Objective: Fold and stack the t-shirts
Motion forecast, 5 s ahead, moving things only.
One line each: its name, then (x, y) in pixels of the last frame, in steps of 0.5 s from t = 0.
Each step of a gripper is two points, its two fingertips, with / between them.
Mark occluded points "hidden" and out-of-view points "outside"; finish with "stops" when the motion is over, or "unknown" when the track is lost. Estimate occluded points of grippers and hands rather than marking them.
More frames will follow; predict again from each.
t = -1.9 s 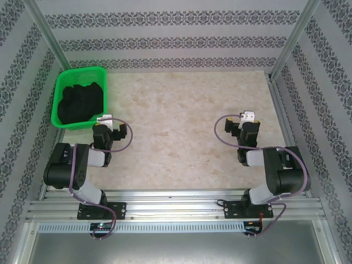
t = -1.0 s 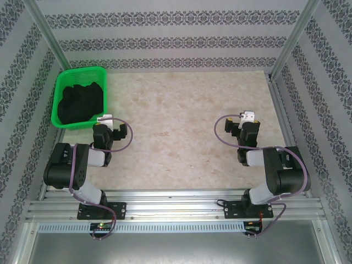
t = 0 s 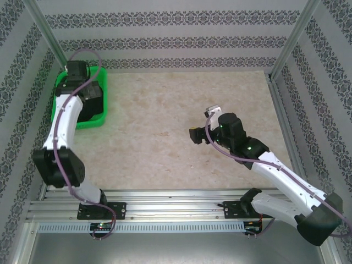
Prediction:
black t-shirt: (81, 103) (81, 103) (81, 103) (83, 94) (106, 66) (166, 85) (178, 119) (178, 118) (178, 118) (178, 118) (181, 116)
robot's left gripper: (71, 95)/(92, 90) (81, 107)/(93, 105) (83, 105)/(86, 104) (78, 83)/(78, 83) (86, 25)/(86, 25) (168, 65)/(168, 65) (176, 100)/(176, 100) (150, 99)/(165, 94) (143, 133)/(156, 129) (150, 130)/(162, 126) (161, 126)/(168, 124)
robot's right gripper: (192, 129)/(211, 121) (189, 134)/(207, 126) (189, 134)/(207, 127) (191, 134)/(209, 127) (189, 131)/(207, 126) (208, 121)/(226, 122) (208, 126)/(226, 127) (203, 138)/(215, 140) (200, 133)/(205, 134) (204, 109)/(205, 109) (201, 130)/(209, 130)

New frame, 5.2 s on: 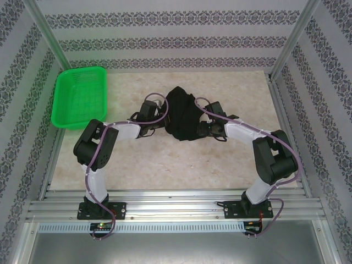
black t-shirt: (183, 115) (180, 114) (179, 120) (183, 124) (184, 124) (184, 124) (185, 124) (185, 124) (185, 123) (189, 123) (191, 123)
robot's left gripper: (166, 119)/(168, 119) (177, 106)/(177, 106) (193, 96)/(193, 96) (196, 116)/(207, 118) (149, 111)/(165, 109) (147, 134)/(158, 131) (154, 130)/(154, 130) (151, 117)/(151, 117) (149, 131)/(158, 130) (150, 135)/(159, 134) (152, 130)/(160, 130)
robot's right gripper: (201, 131)/(209, 132) (201, 135)/(209, 136) (204, 133)/(213, 134) (211, 130)/(222, 133) (199, 136)/(218, 136) (191, 144)/(209, 142) (183, 153)/(199, 152) (184, 147)/(190, 147) (200, 136)/(200, 136) (219, 142)/(219, 142) (217, 143)/(218, 143)

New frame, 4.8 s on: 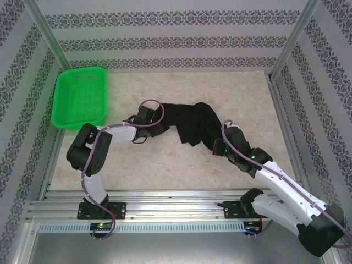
black t-shirt: (190, 123) (192, 123) (191, 123) (187, 117) (182, 111) (192, 122) (205, 137) (208, 139) (201, 131) (199, 129) (196, 126)
robot's left gripper: (151, 131)/(159, 129) (154, 129)/(159, 129) (153, 130)/(153, 130) (151, 115)/(151, 115) (120, 64)/(120, 64) (114, 94)/(114, 94) (129, 95)/(147, 92) (174, 125)/(188, 131) (188, 104)/(201, 111) (168, 100)/(182, 105) (182, 105)/(185, 106)
robot's right gripper: (217, 143)/(218, 143) (219, 142)/(219, 142) (222, 140)/(222, 140) (225, 127)/(225, 127) (247, 94)/(248, 94) (260, 75)/(260, 75) (230, 65)/(231, 65) (225, 63)/(225, 63) (214, 52)/(214, 52) (213, 55)/(214, 55) (210, 60)/(210, 60)

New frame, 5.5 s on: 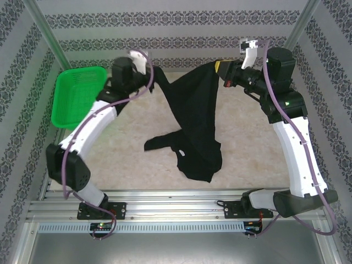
black t-shirt: (193, 122) (186, 110) (180, 97) (172, 84) (168, 79) (180, 108) (187, 125) stops
robot's left gripper: (158, 70)/(158, 70) (137, 37)/(138, 38) (141, 50)/(142, 50) (120, 10)/(120, 10) (170, 68)/(170, 68) (216, 144)/(216, 145) (231, 140)/(242, 148) (212, 115)/(224, 120) (155, 109)/(172, 112) (131, 137)/(149, 137) (123, 138)/(141, 136)
robot's right gripper: (217, 64)/(217, 63) (247, 50)/(247, 50) (247, 65)/(248, 65) (215, 40)/(215, 40) (243, 47)/(243, 47) (254, 86)/(262, 93) (259, 77)/(272, 89) (250, 101)/(265, 110) (207, 152)/(223, 154) (210, 169)/(223, 170) (211, 165)/(220, 167)

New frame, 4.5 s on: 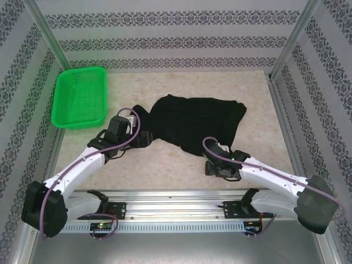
robot's left gripper: (131, 137)/(149, 137) (123, 138)/(141, 136) (118, 139)/(136, 136) (111, 144)/(129, 138) (110, 154)/(123, 147) (111, 154)/(117, 150) (114, 149)/(115, 149) (117, 136)/(122, 131) (117, 141)/(125, 135) (115, 141)/(124, 136) (113, 143)/(123, 138)
robot's right gripper: (210, 169)/(222, 170) (210, 165)/(220, 167) (214, 165)/(217, 165) (216, 162)/(217, 162) (218, 162)/(219, 162) (220, 162)/(220, 162) (220, 161)/(221, 161) stops

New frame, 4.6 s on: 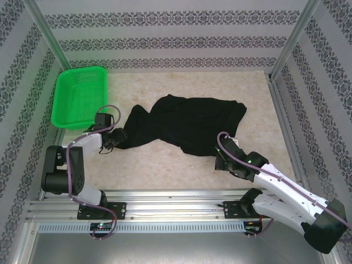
black t-shirt: (187, 125) (187, 125) (187, 125) (187, 125) (187, 125) (185, 121) (174, 108) (185, 90) (185, 77) (183, 82) (186, 60)
robot's left gripper: (115, 142)/(124, 136) (112, 144)/(123, 139) (113, 145)/(123, 141) (116, 143)/(123, 142) (123, 141)/(123, 141) (125, 112)/(125, 112) (95, 73)/(95, 73) (80, 33)/(80, 33) (47, 17)/(47, 17) (58, 7)/(58, 7) (94, 12)/(94, 12)
robot's right gripper: (221, 160)/(222, 160) (222, 160)/(222, 160) (222, 160)/(223, 160) (222, 160)/(223, 160) (222, 158)/(222, 159) (230, 135)/(231, 136) (263, 96)/(263, 96) (288, 54)/(289, 54) (312, 47)/(313, 47) (293, 37)/(294, 37) outside

